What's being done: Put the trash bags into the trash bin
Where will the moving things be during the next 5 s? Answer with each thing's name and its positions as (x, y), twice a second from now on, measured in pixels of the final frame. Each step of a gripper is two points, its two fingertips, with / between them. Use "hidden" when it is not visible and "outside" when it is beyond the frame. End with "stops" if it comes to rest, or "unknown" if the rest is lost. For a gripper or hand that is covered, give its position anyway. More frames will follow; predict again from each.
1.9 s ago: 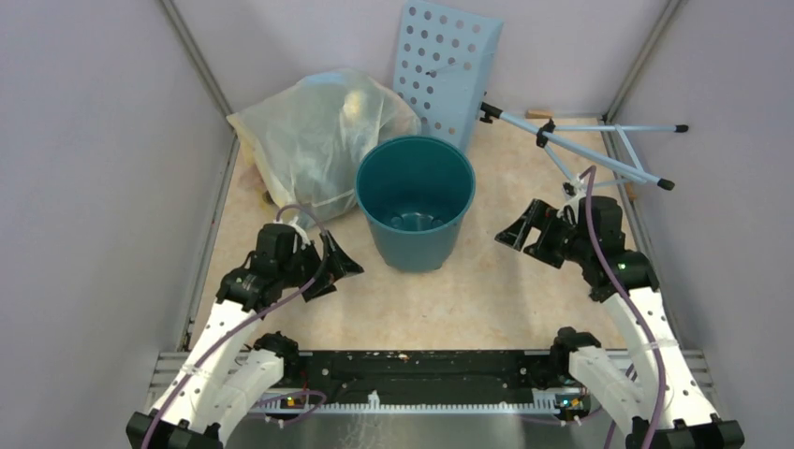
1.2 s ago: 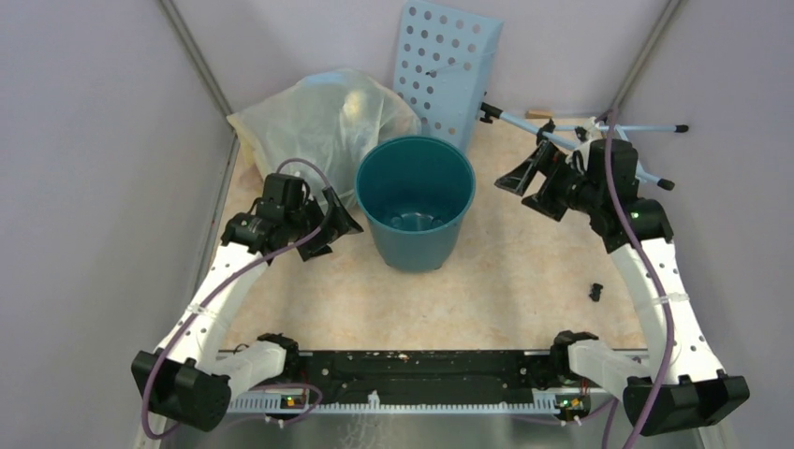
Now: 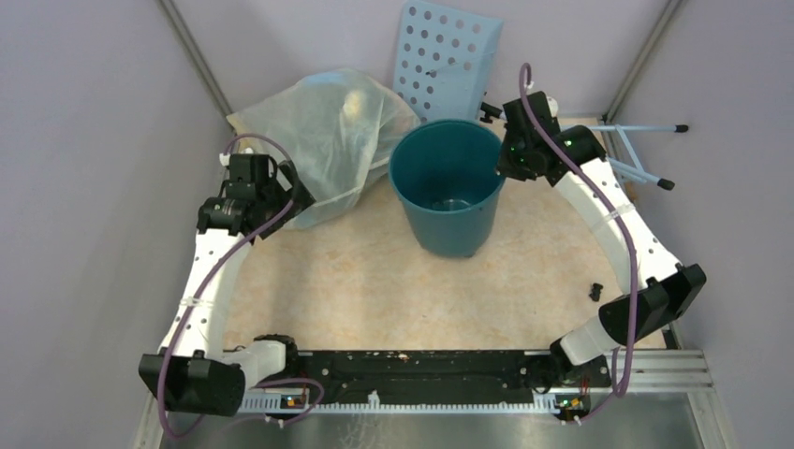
teal trash bin: (448, 186) (481, 186) stops
large translucent plastic bag: (324, 144) (324, 144) (324, 144) (324, 144) (337, 155) (345, 173) (339, 173) stops
robot's left gripper: (282, 223)/(311, 201) (273, 205)/(300, 181) (260, 216)/(279, 193) (299, 195)/(300, 193) (353, 193)/(353, 193) (318, 215)/(328, 208) (281, 253)/(295, 237) (277, 266)/(293, 244) (311, 246)/(324, 225) (326, 237)/(327, 236) (298, 251)/(298, 251)
robot's right gripper: (502, 170)/(504, 170) (511, 152)/(545, 164) (527, 167)/(563, 177) (489, 155)/(524, 154) (408, 175)/(438, 165) (367, 204)/(396, 189) (373, 203)/(403, 187) (393, 203)/(423, 187) (415, 205)/(447, 187) (422, 210)/(455, 191) (421, 217)/(453, 201)

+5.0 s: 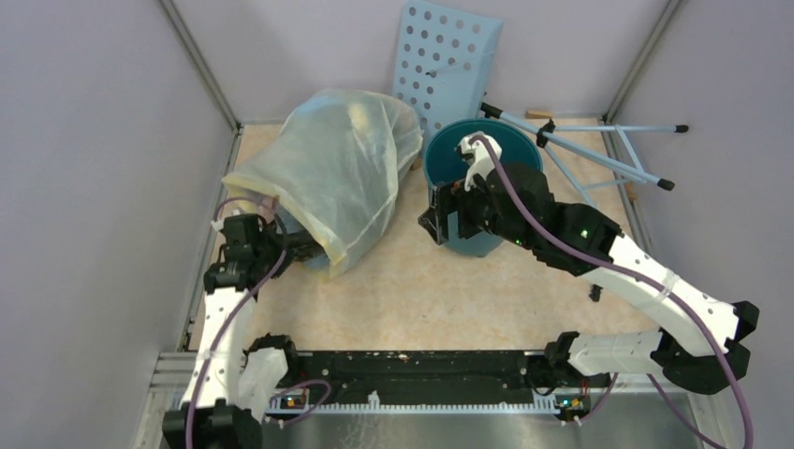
large translucent plastic bag: (334, 172) (334, 172) (337, 166) stops
dark trash bag: (305, 242) (303, 242) (311, 235) (317, 219) (313, 229) (310, 238) (311, 239) (288, 225) (242, 200) (319, 189) (362, 202)
robot's left gripper: (296, 254)/(296, 254) (302, 247)/(302, 247) (335, 245)/(335, 245) (348, 206)/(349, 205) (316, 232)/(330, 220) (281, 245)/(307, 223) (312, 234)/(323, 225) (275, 218)/(275, 218) (224, 178)/(224, 178) (317, 156)/(317, 156) (336, 175)/(336, 175)
robot's right gripper: (420, 218)/(453, 202) (408, 224)/(439, 209) (423, 215)/(456, 201) (426, 216)/(460, 204) (412, 213)/(445, 199) (404, 213)/(437, 197) (410, 212)/(443, 195) (416, 209)/(450, 193) (402, 219)/(433, 203) (384, 221)/(408, 192) (375, 205)/(397, 176)

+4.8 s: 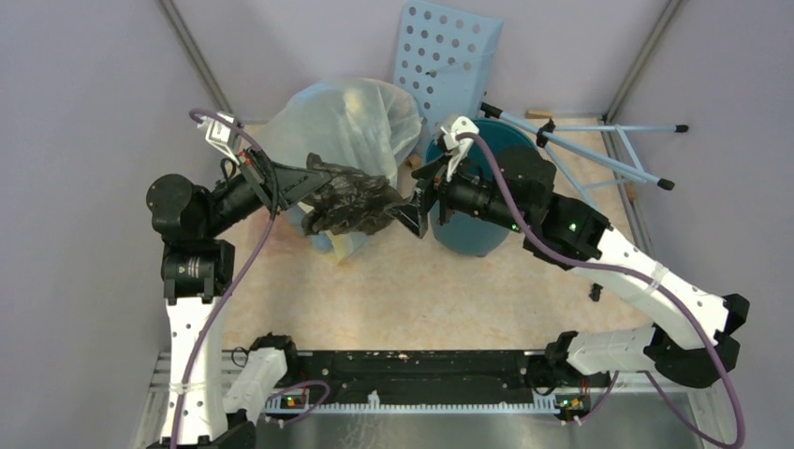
teal trash bin: (481, 186) (481, 186) (481, 186) (481, 186) (481, 186) (481, 186) (481, 186) (481, 186) (481, 186) (465, 175) (434, 162)
large translucent plastic bag: (336, 160) (336, 160) (336, 160) (336, 160) (332, 159) (327, 158) (322, 159) stops
dark trash bag: (351, 201) (386, 204) (423, 195) (443, 178) (431, 184) (419, 202) (422, 228) (452, 250) (483, 259) (480, 249) (454, 262)
robot's left gripper: (330, 171)/(330, 171) (345, 179)/(352, 173) (332, 206)/(349, 184) (322, 239)/(339, 215) (296, 214)/(296, 214) (279, 194)/(293, 175) (289, 219)/(306, 192) (376, 205)/(403, 192) (410, 155)/(435, 147) (420, 147)/(420, 147) (366, 130)/(375, 129)
robot's right gripper: (385, 207)/(410, 174) (389, 191)/(390, 191) (473, 161)/(474, 160) (486, 149)/(486, 149) (466, 151)/(466, 151) (449, 172)/(449, 172) (439, 209)/(439, 208) (476, 264)/(476, 264) (504, 274)/(505, 274) (501, 261)/(501, 261) (484, 254)/(485, 254)

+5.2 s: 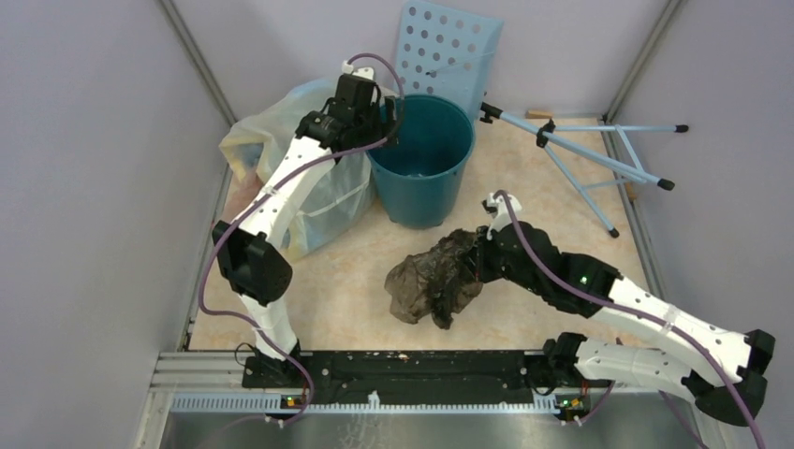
dark trash bag: (434, 278) (398, 298) (395, 301) (397, 299) (396, 299) (393, 299) (426, 287) (438, 285) (435, 274) (443, 294) (442, 293)
robot's left gripper: (362, 140)/(394, 137) (343, 186)/(377, 181) (350, 290)/(378, 278) (360, 289)/(387, 277) (364, 272)/(395, 271) (372, 288)/(398, 290) (374, 294)/(374, 294) (374, 284)/(374, 284) (389, 266)/(389, 266) (397, 281)/(397, 281) (388, 289)/(388, 289)
robot's right gripper: (462, 257)/(462, 257) (410, 287)/(426, 279) (432, 274)/(462, 271) (452, 263)/(473, 274) (443, 255)/(458, 264) (438, 258)/(439, 258) (486, 235)/(486, 235) (522, 239)/(523, 239) (486, 249)/(507, 256) (491, 260)/(507, 265) (479, 269)/(491, 269)

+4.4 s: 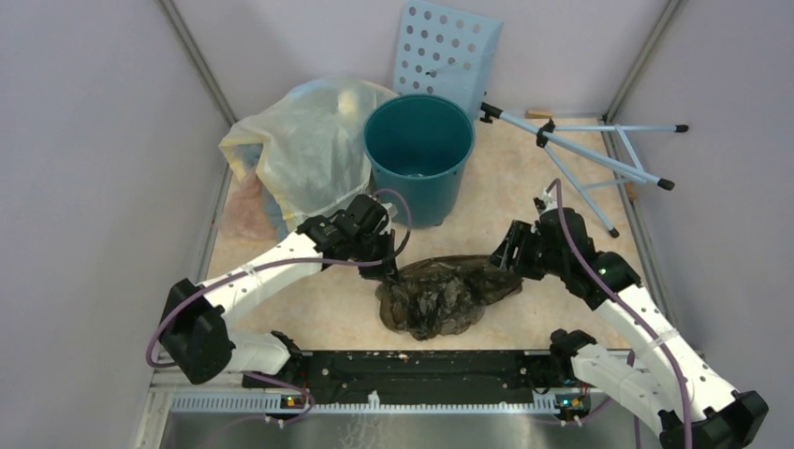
dark trash bag: (443, 294) (442, 293) (442, 293) (441, 292) (443, 273) (453, 262) (468, 257) stops
robot's left gripper: (399, 280)/(399, 280) (388, 289)/(388, 289) (396, 282)/(396, 282) (396, 280)/(396, 280) (388, 277)/(388, 277) (373, 275)/(392, 272) (362, 276)/(385, 281) (383, 261)/(407, 285) (398, 249)/(416, 279) (415, 272)/(415, 273) (405, 264)/(405, 264)
robot's right gripper: (490, 259)/(507, 263) (481, 265)/(494, 266) (450, 290)/(464, 283) (451, 286)/(457, 284) (484, 236)/(484, 236) (488, 228)/(488, 229) (499, 223)/(499, 224) (503, 238)/(503, 238) (502, 238)/(503, 238) (506, 238)/(506, 238) (536, 232)/(536, 232)

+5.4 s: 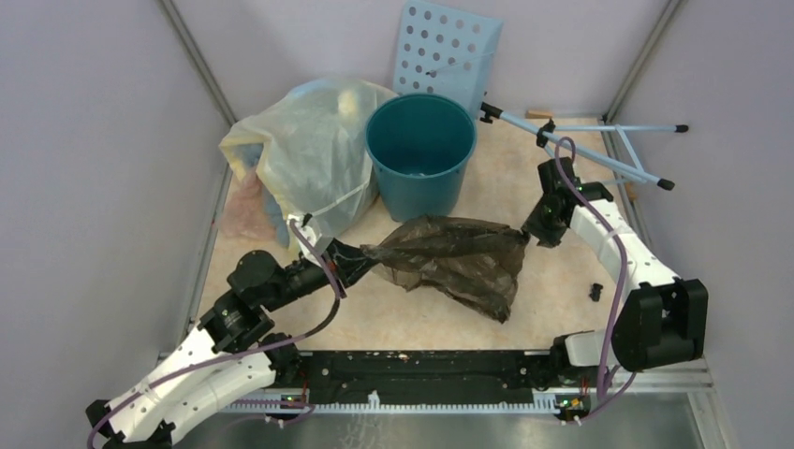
dark trash bag: (455, 262) (470, 262) (472, 262) (467, 262) (453, 266) (450, 262) (445, 258) (440, 252) (458, 240) (487, 191) (452, 131)
robot's left gripper: (385, 255)/(385, 255) (430, 228)/(430, 228) (437, 230)/(437, 230) (415, 220)/(416, 220) (333, 227)/(372, 228) (347, 238)/(380, 242) (356, 260)/(381, 257) (374, 246)/(374, 246) (391, 230)/(391, 230) (417, 189)/(417, 189) (378, 102)/(378, 102)
robot's right gripper: (527, 236)/(538, 243) (494, 223)/(519, 222) (460, 265)/(476, 253) (471, 236)/(471, 236) (471, 217)/(471, 217) (467, 216)/(468, 216) (464, 213)/(464, 213) (485, 201)/(485, 201) (522, 189)/(522, 189) (563, 125)/(563, 125) (526, 56)/(526, 56)

